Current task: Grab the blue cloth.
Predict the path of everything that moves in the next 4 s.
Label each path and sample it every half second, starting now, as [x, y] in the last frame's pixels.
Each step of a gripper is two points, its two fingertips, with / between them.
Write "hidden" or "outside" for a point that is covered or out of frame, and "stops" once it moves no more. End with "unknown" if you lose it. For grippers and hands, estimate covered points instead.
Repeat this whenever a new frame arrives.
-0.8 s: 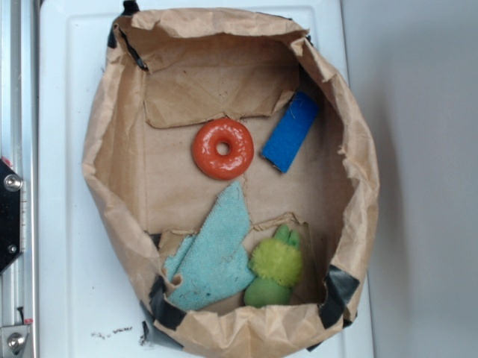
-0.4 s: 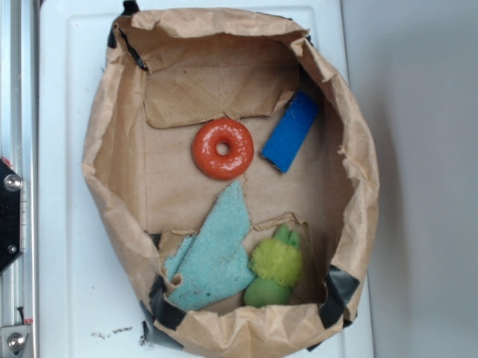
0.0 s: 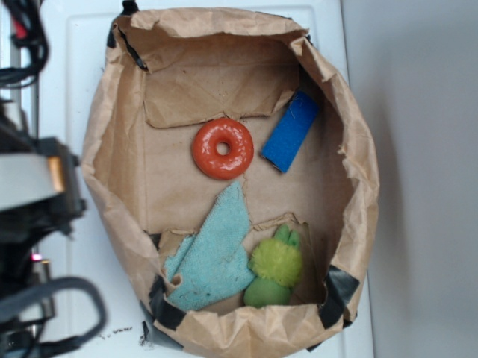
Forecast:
black robot gripper: outside outside [196, 243]/[196, 155] [179, 268]/[179, 182] [183, 273]/[183, 187] [193, 286]/[193, 202] [204, 300]/[204, 216] [213, 293]/[214, 223] [220, 269]/[221, 231]

